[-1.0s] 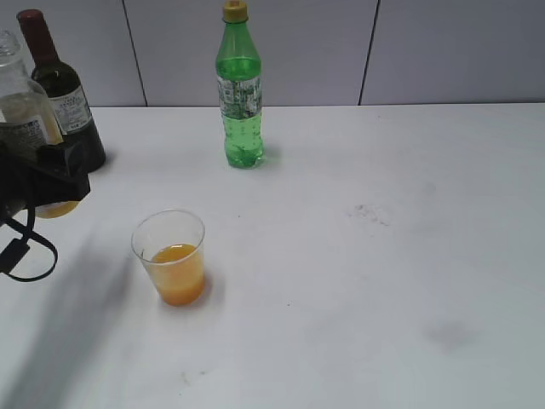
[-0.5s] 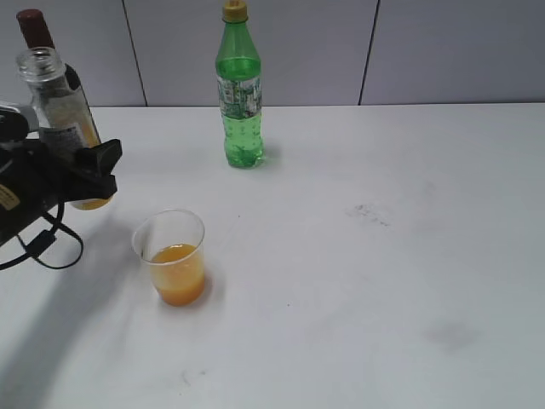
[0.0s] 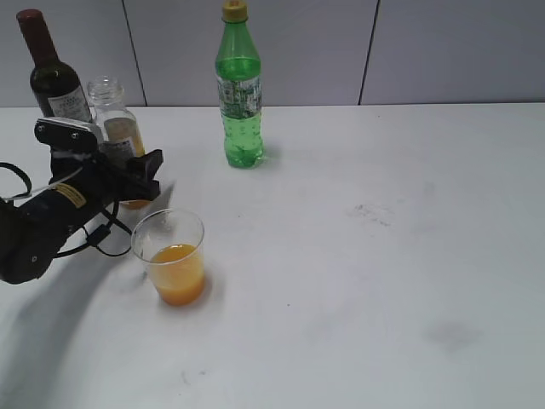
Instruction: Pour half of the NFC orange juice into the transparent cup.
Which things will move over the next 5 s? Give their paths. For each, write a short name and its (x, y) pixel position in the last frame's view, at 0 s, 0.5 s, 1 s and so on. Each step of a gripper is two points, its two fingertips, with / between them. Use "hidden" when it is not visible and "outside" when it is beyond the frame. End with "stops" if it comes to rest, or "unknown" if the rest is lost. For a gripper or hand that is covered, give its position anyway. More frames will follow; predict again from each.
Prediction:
robot's left gripper: (133, 149)/(162, 157) (127, 141)/(168, 149) (108, 67)/(156, 77) outside outside stops

